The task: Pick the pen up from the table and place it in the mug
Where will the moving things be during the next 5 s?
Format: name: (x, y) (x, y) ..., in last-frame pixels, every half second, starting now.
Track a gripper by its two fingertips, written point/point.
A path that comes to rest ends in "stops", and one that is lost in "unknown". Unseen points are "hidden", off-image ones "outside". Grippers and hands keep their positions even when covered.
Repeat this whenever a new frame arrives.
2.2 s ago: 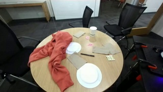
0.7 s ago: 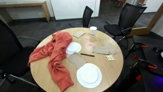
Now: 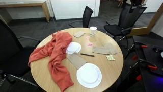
gripper: (122, 8)/(130, 12) (114, 18)/(120, 24) (109, 28)/(113, 36) (109, 30)/(113, 38) (105, 32)/(108, 39) (96, 38)/(97, 46) (91, 42)/(91, 49) (90, 46)/(89, 53) (89, 48)/(88, 55) (87, 49)/(85, 55) (85, 51)/(84, 56)

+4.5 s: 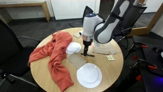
black pen: (88, 55) (88, 55) (87, 53) (87, 51) (85, 39) (85, 32) (86, 29) (86, 25) (87, 19) (88, 16) hidden
gripper: (87, 49)/(85, 55) (85, 51)/(84, 56) (84, 53)/(84, 54) (84, 51)/(83, 51) (81, 40)/(80, 40) (81, 26)/(81, 26) (82, 28)/(81, 28) (82, 23)/(82, 23) (84, 16)/(84, 16) (86, 11)/(85, 11) (90, 10)/(89, 11)

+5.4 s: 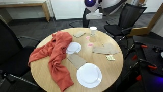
gripper: (95, 9)/(94, 9) (96, 10)/(95, 10) (95, 13)/(94, 13) (96, 16)/(95, 16) (96, 17)/(95, 17) (95, 18)/(94, 18) (95, 19)/(94, 19) (94, 21)/(93, 21) (94, 23)/(93, 23) (93, 24)/(93, 24) (94, 26)/(91, 26)

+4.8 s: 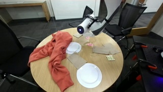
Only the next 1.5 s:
gripper: (93, 25)/(92, 25) (94, 25)/(90, 25) (95, 24)/(88, 23) (94, 20)/(88, 19)

